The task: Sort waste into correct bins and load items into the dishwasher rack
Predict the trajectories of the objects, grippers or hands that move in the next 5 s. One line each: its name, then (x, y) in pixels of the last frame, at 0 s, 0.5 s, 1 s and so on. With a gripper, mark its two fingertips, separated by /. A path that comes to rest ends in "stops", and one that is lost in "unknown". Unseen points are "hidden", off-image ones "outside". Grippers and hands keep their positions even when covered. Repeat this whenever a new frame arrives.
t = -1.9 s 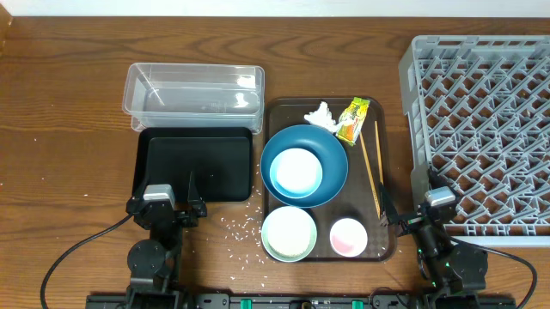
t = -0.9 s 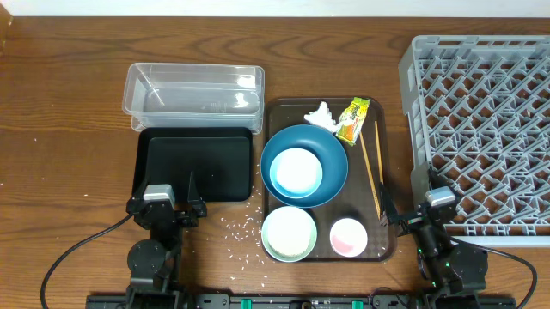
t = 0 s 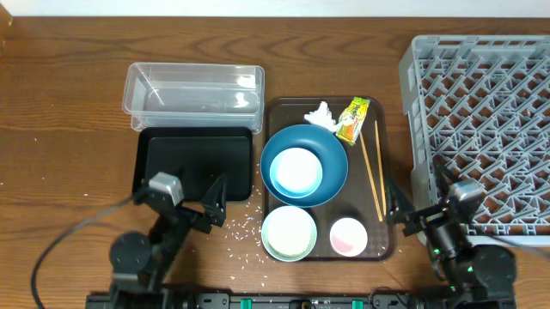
pink cup: (348, 237) (348, 237) (348, 237) (348, 237) (348, 237) (330, 189) (302, 144) (301, 143) (350, 128) (438, 158) (466, 199)
robot's left gripper: (187, 164)/(225, 175) (237, 126)/(262, 136) (291, 175)/(322, 188) (309, 203)/(340, 226) (326, 223)/(339, 234) (332, 201)/(333, 202) (285, 139)/(285, 139) (291, 143)/(291, 143) (285, 137)/(294, 139) (244, 141)/(272, 140) (208, 152)/(245, 149)
robot's right gripper: (387, 177)/(430, 163) (380, 141)/(423, 136) (383, 139)/(424, 141) (383, 147)/(424, 152) (382, 147)/(422, 153) (381, 150)/(420, 156) (342, 153)/(361, 128) (306, 168)/(312, 140) (321, 157)/(329, 138) (447, 165)/(467, 180) (455, 201)/(475, 221)

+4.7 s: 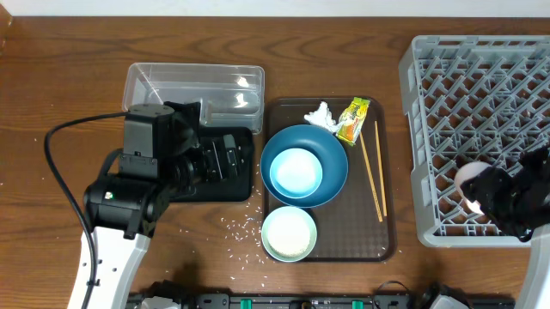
pink cup: (475, 185) (461, 208) (455, 213) hidden (455, 213) stops
light blue bowl: (296, 173) (296, 173) (296, 173) (296, 173) (297, 177) (356, 131) hidden hidden (530, 117) (502, 119) (486, 123)
robot's left gripper: (218, 151)/(252, 148) (207, 151)/(244, 149) (205, 152)/(243, 149) (173, 164)/(215, 158) stops
robot's right gripper: (464, 187)/(485, 206) (450, 200)/(474, 224) (410, 159)/(434, 166) (325, 156)/(343, 153) (317, 176)/(317, 176) (400, 127)/(400, 127) outside outside outside (509, 116)/(513, 116) (494, 117)/(505, 115)

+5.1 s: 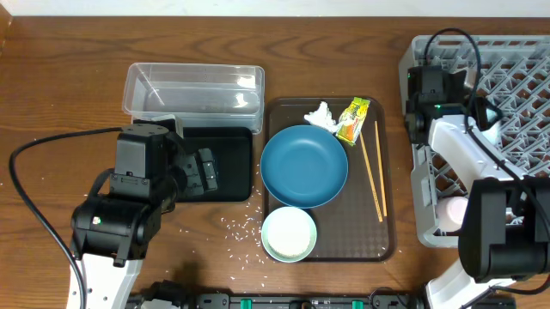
light blue bowl: (484, 124) (467, 130) (463, 132) (463, 132) (463, 132) (463, 132) hidden (463, 132) (463, 132) (463, 132) hidden
wooden chopstick: (370, 176) (370, 176) (370, 176) (369, 177) (385, 159) (414, 127) (432, 121) (430, 130) stops
wooden chopstick: (381, 168) (381, 168) (381, 168) (381, 168) (381, 168) (381, 168) (381, 168) (381, 168) (382, 163) (395, 146) (447, 99)
robot's right gripper: (481, 119)/(499, 115) (436, 112)/(462, 108) (357, 148)/(373, 147) (356, 165)/(369, 166) (370, 169)/(370, 169) (418, 116)/(418, 116) (423, 114)/(443, 112) (374, 153)/(393, 151) (373, 169)/(373, 169) (402, 132)/(402, 132) (435, 106)/(445, 105)

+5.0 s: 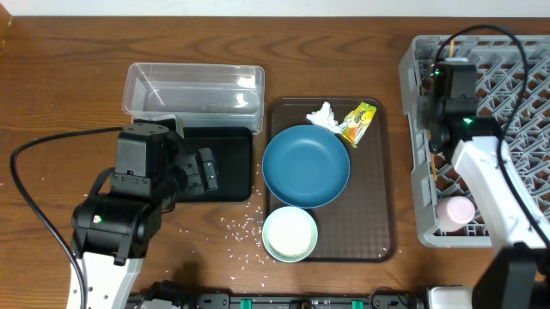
wooden chopstick: (448, 96) (432, 133) (431, 136) (431, 136) (431, 136) (431, 136) (431, 136) (431, 136) hidden (431, 136) (431, 136)
dark blue plate: (306, 166) (306, 166) (305, 162) (304, 160) hidden hidden (502, 112) stops
robot's right gripper: (440, 104)/(444, 104) (363, 133)/(385, 129) (336, 170)/(343, 170) (367, 140)/(367, 140) outside outside (529, 104)/(538, 104) (478, 109)/(507, 100) (390, 122)/(422, 115) (335, 139)/(362, 136) (333, 145)/(368, 140)

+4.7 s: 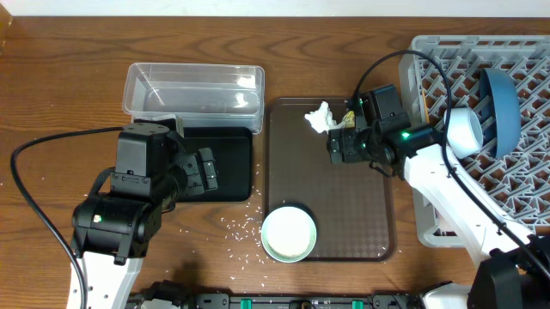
pale green bowl: (289, 233) (289, 233) (289, 233) (289, 233) (289, 233) (289, 233) (289, 233) (289, 226) (294, 212) (280, 185) (250, 150)
robot's left gripper: (171, 165)/(214, 159) (171, 165)/(214, 159) (179, 165)/(221, 159) (182, 171)/(224, 166) (196, 174)/(234, 173) (261, 205)/(294, 215) (298, 223)/(326, 232) (310, 231)/(319, 234) (315, 228)/(316, 229) (316, 201)/(316, 201) (271, 151)/(272, 151)
robot's right gripper: (329, 146)/(364, 143) (343, 141)/(386, 128) (379, 160)/(430, 146) (415, 197)/(473, 181) (420, 204)/(479, 189) (416, 236)/(471, 223) stops

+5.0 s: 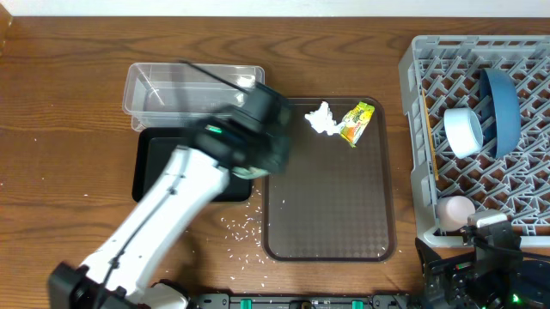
pale green bowl: (250, 150) (231, 152) (214, 152) (207, 148) (215, 146) (248, 123) (281, 100) (320, 83) (379, 90) (439, 98) (438, 94)
robot's left gripper: (271, 151)/(272, 151) (217, 134)/(218, 133) (203, 142)/(203, 142) (202, 146)/(202, 146) (206, 148)/(206, 148) (219, 151)/(219, 151) (242, 128)/(242, 128) (330, 78)/(331, 78) (419, 88)/(419, 88) (439, 91)/(439, 91) (441, 88)/(441, 88)

